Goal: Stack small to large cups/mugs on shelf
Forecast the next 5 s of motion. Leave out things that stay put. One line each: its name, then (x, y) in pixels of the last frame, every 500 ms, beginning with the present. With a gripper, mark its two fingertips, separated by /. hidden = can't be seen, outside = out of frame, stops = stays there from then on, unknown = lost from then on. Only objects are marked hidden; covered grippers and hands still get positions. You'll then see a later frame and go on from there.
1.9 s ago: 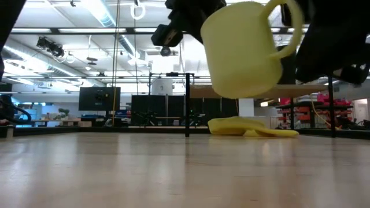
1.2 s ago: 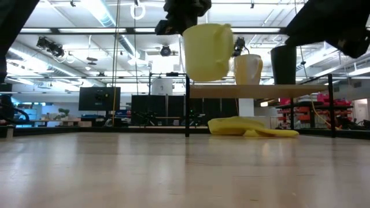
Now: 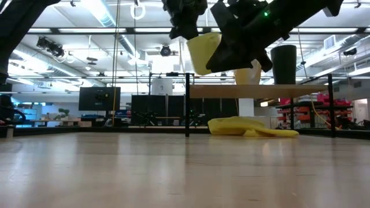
pale yellow mug: (207, 53) (208, 55) (210, 66) (210, 66) (208, 66) (206, 68) (208, 68) stops
robot's left gripper: (199, 46)/(199, 46) (199, 48)/(200, 48) (202, 62)/(202, 61) (201, 50)/(201, 50) (201, 59)/(201, 59) (199, 61)/(199, 61) (200, 61)/(200, 60) (201, 60)/(201, 60) (201, 62)/(201, 62) stops
robot's right gripper: (208, 68)/(213, 71) (210, 43)/(214, 47) (222, 18)/(226, 22) (223, 30)/(228, 33) (233, 42)/(234, 42) (226, 55)/(228, 56) (220, 59)/(221, 59) (218, 59)/(218, 59) stops

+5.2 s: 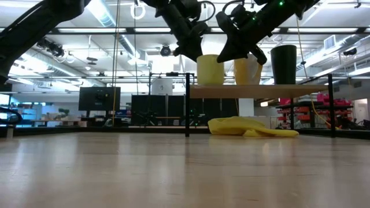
robot's left gripper: (202, 64)/(204, 62) (193, 55)/(195, 53) (181, 54)/(182, 52) (193, 62)/(195, 60) (197, 62)/(199, 61) (191, 62)/(193, 61) (177, 32)/(178, 30) (159, 5)/(161, 3) (163, 13)/(164, 13) (155, 25)/(155, 24) (142, 2)/(142, 1)
robot's right gripper: (218, 61)/(219, 61) (220, 63)/(220, 63) (234, 47)/(234, 47) (249, 38)/(249, 38) (248, 41)/(248, 41) (248, 39)/(248, 39) (269, 1)/(269, 1) outside outside outside outside

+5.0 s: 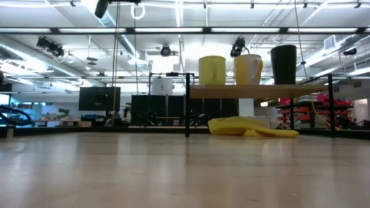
robot's left gripper: (142, 2)/(142, 1) outside outside outside outside outside outside (83, 0)/outside (95, 16)/(94, 13) (100, 35)/(99, 34) (101, 59)/(100, 57)
robot's right gripper: outside outside outside outside outside outside outside outside outside (293, 5)/(293, 7) (291, 52)/(290, 53)

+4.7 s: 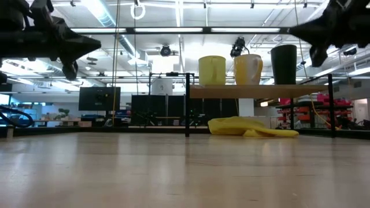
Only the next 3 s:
robot's left gripper: (101, 46)/(100, 44) (101, 60)/(100, 59) (101, 59)/(100, 58) (101, 57)/(101, 56) stops
robot's right gripper: (289, 30)/(288, 31) (293, 60)/(292, 61) (295, 68)/(294, 68) stops

